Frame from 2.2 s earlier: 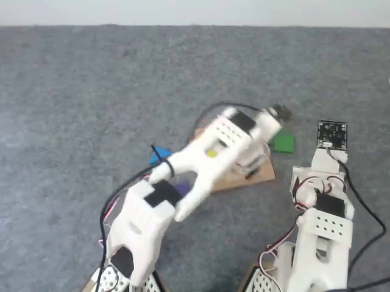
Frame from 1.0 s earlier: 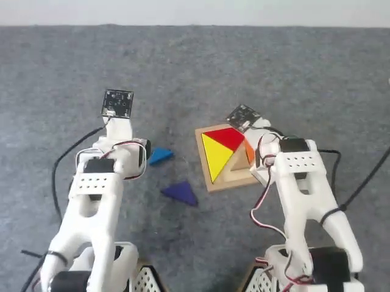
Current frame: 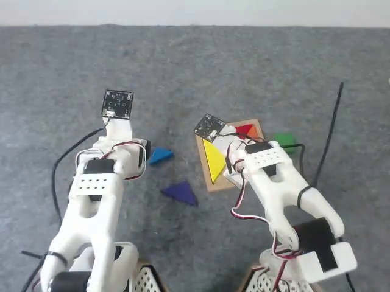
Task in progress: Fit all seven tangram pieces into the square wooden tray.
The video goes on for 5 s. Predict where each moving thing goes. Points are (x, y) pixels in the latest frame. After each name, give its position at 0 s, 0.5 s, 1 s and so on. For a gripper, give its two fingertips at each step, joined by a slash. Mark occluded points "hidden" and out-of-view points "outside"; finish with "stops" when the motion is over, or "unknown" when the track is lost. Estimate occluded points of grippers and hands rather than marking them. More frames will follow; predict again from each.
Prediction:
right gripper: (239, 170)/(246, 161) (235, 172)/(243, 163) (239, 170)/(247, 160) (240, 169)/(247, 160) (241, 166)/(248, 159) (238, 166)/(246, 159) (232, 182)/(239, 173) (235, 181)/(243, 173) (221, 179)/(229, 170) (218, 170)/(225, 161) (228, 165)/(236, 156)

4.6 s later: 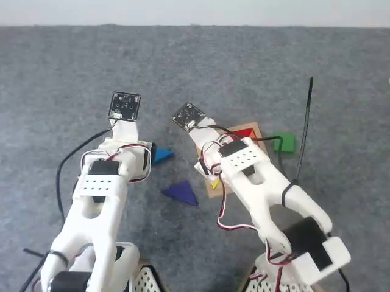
right gripper: (218, 168)/(225, 159) (231, 164)/(239, 156) (232, 170)/(240, 161) (238, 176)/(247, 169) (240, 180)/(249, 174) (244, 176)/(253, 170) (242, 169)/(251, 164) (248, 162)/(257, 157) (249, 165)/(258, 160) (244, 170)/(253, 164) (240, 169)/(249, 163)

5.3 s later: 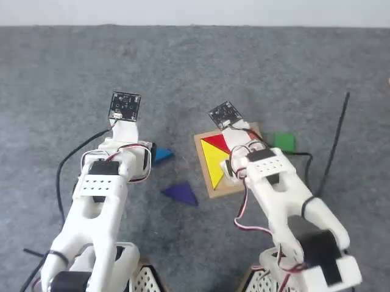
small tan triangle: hidden hidden (244, 166) hidden (245, 164) (245, 164) (245, 163) (244, 159) (244, 156) stops
left gripper: (146, 167)/(127, 164) (146, 167)/(127, 164) (146, 167)/(127, 164) (146, 167)/(127, 164) (146, 167)/(127, 164) (146, 167)/(127, 164) (146, 167)/(127, 164) (146, 167)/(127, 164) (151, 168)/(131, 164) (164, 173)/(142, 165) (159, 168)/(137, 163)
right gripper: (238, 169)/(247, 162) (241, 161)/(251, 155) (246, 161)/(255, 156) (242, 164)/(251, 158) (245, 159)/(254, 154) (252, 166)/(261, 162) (251, 165)/(260, 161) (249, 156)/(258, 152) (258, 158)/(268, 155) (278, 177)/(289, 175) (276, 164)/(293, 161)

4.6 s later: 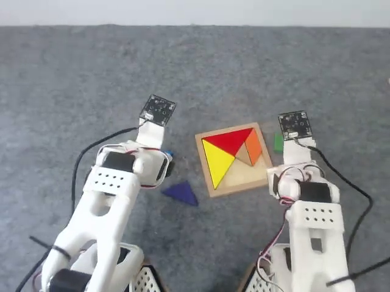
green square: (284, 142) (284, 142) (284, 142) (282, 143) hidden hidden hidden hidden (237, 170) stops
left gripper: (167, 174)/(144, 165) (157, 167)/(135, 162) (150, 162)/(127, 159) (150, 162)/(127, 159) (149, 161)/(127, 159) (149, 161)/(127, 159) (149, 161)/(127, 159) (151, 162)/(129, 159) (156, 165)/(135, 158) (164, 165)/(146, 152) (166, 164)/(151, 149)
right gripper: (282, 181)/(293, 179) (275, 160)/(293, 157) (271, 144)/(294, 140) (272, 140)/(291, 137) (227, 168)/(239, 155) (232, 175)/(242, 160) (233, 178)/(243, 162) (243, 182)/(255, 165) (268, 189)/(283, 177) (273, 196)/(291, 186) (274, 197)/(291, 187)

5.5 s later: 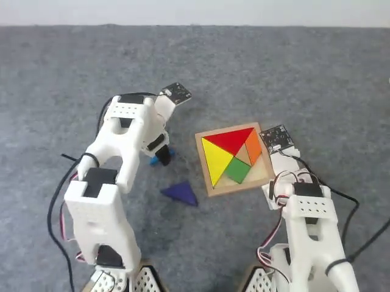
small light blue triangle: (160, 155) (160, 158) (160, 160) (160, 162) (167, 162) (165, 170) (164, 166) (167, 158) hidden hidden hidden
left gripper: (166, 164)/(152, 148) (167, 165)/(154, 151) (167, 166)/(156, 153) (168, 167)/(157, 155) (175, 166)/(167, 155) (173, 176)/(164, 163) (171, 174)/(162, 159) (190, 170)/(184, 159) (220, 180)/(215, 169) (222, 181)/(218, 170) (224, 182)/(220, 171)
right gripper: (274, 196)/(291, 187) (274, 196)/(291, 187) (274, 196)/(291, 187) (274, 196)/(291, 187) (274, 196)/(291, 187) (274, 196)/(291, 187) (278, 195)/(296, 187) (289, 194)/(309, 191) (297, 196)/(317, 195) (299, 196)/(319, 196) (301, 196)/(321, 197)

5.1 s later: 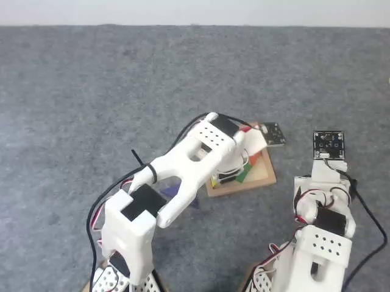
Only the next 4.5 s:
left gripper: (224, 182)/(221, 171) (226, 185)/(222, 172) (213, 163)/(207, 151) (161, 145)/(147, 139) (103, 145)/(79, 148) (74, 147)/(50, 154) (52, 147)/(29, 156) (47, 149)/(24, 158) (40, 149)/(18, 159) (36, 148)/(13, 159)
right gripper: (302, 196)/(322, 198) (302, 196)/(322, 198) (302, 196)/(322, 198) (266, 199)/(282, 193) (208, 201)/(217, 185) (172, 205)/(178, 185) (177, 203)/(183, 184) (178, 202)/(184, 184) (180, 198)/(186, 182) (182, 195)/(188, 179)

